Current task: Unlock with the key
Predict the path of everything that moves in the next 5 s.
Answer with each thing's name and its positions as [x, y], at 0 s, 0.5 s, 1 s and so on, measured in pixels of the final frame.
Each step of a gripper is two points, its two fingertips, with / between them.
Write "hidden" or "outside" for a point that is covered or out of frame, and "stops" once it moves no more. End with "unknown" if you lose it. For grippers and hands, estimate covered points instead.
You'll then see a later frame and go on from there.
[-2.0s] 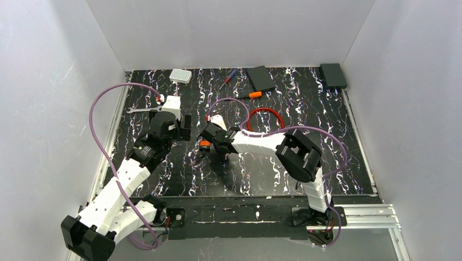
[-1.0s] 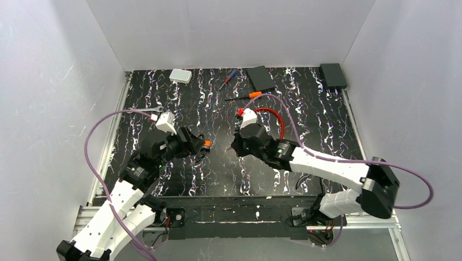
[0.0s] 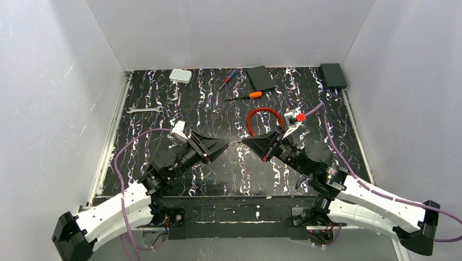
small metal key: [237, 142] [236, 143] [235, 144] [234, 144] [233, 144] [234, 143] [235, 144] [238, 147] [242, 149] stops
robot's left gripper: [227, 144]/[228, 141] [230, 141]/[230, 139] [231, 140]/[231, 138] [231, 140]/[231, 138] [232, 141]/[232, 140] [232, 141]/[232, 141] [232, 143]/[232, 143] [237, 147]/[237, 147] [239, 148]/[239, 148] [239, 148]/[239, 148] [234, 148]/[240, 147]
robot's right gripper: [244, 139]/[244, 139] [243, 140]/[243, 140] [241, 141]/[241, 141] [240, 141]/[240, 141] [239, 141]/[239, 141] [239, 140]/[239, 140] [235, 151]/[246, 139] [233, 159]/[241, 143] [237, 156]/[242, 144] [239, 151]/[239, 151] [247, 149]/[248, 148]

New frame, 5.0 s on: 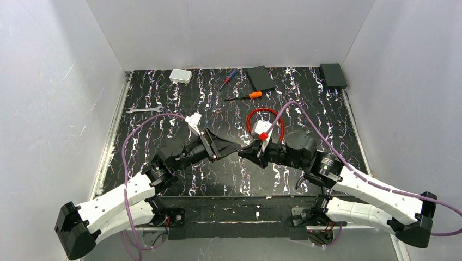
small metal key: [241, 150] [275, 144] [301, 147] [307, 145] [308, 151] [306, 152] [287, 159] [270, 167] [248, 161] [235, 163] [234, 162]
red cable lock: [266, 130] [266, 130] [266, 130] [266, 130] [266, 130] [263, 136] [243, 145] [233, 150] stops
robot's left gripper: [238, 148]/[240, 147] [232, 141]/[243, 140] [252, 143]/[265, 142] [255, 146]/[266, 142] [263, 141]/[265, 140] [248, 145]/[248, 145] [225, 156]/[225, 155] [207, 159]/[221, 152] [213, 154]/[221, 147] [229, 161]/[233, 156] [231, 163]/[234, 159]
robot's right gripper: [239, 152]/[240, 151] [283, 139]/[283, 139] [305, 138]/[305, 138] [311, 143]/[311, 143] [311, 148]/[311, 148] [309, 149]/[309, 149] [284, 155]/[284, 155] [265, 160]/[265, 160] [246, 163]/[246, 163] [238, 164]/[238, 164] [237, 163]/[237, 163]

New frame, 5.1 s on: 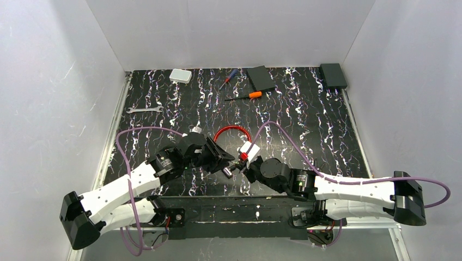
small metal key: [235, 162] [236, 162] [233, 156] [229, 151] [224, 150] [224, 152] [224, 153] [225, 154] [225, 157] [229, 162] [245, 164]
robot's left gripper: [230, 163]/[234, 159] [235, 161]/[236, 160] [236, 159]/[236, 159] [230, 152]/[230, 152] [224, 147]/[224, 147] [222, 147]/[222, 147] [223, 148]/[223, 148] [224, 149]/[224, 149] [226, 148]/[226, 148] [218, 146]/[228, 148] [198, 145]/[217, 153]
robot's right gripper: [237, 163]/[237, 163] [237, 163]/[237, 163] [237, 164]/[239, 162] [234, 171]/[248, 155] [227, 159]/[235, 149] [223, 161]/[226, 155] [223, 158]/[228, 151] [223, 159]/[226, 155] [224, 158]/[225, 157] [225, 158]/[225, 158] [243, 158]/[243, 158]

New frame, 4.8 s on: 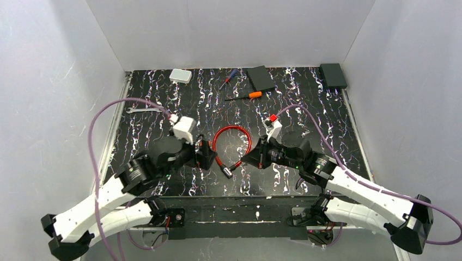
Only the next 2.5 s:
small metal key: [240, 161] [250, 169] [256, 177] [258, 181] stops
robot's left gripper: [198, 145]/[217, 153] [217, 154]/[218, 177] [225, 162]/[218, 180] [230, 163]/[223, 177] [228, 168]/[228, 169] [231, 166]/[230, 169]
robot's right gripper: [242, 158]/[242, 158] [251, 162]/[251, 162] [255, 171]/[255, 171] [256, 175]/[256, 175] stops

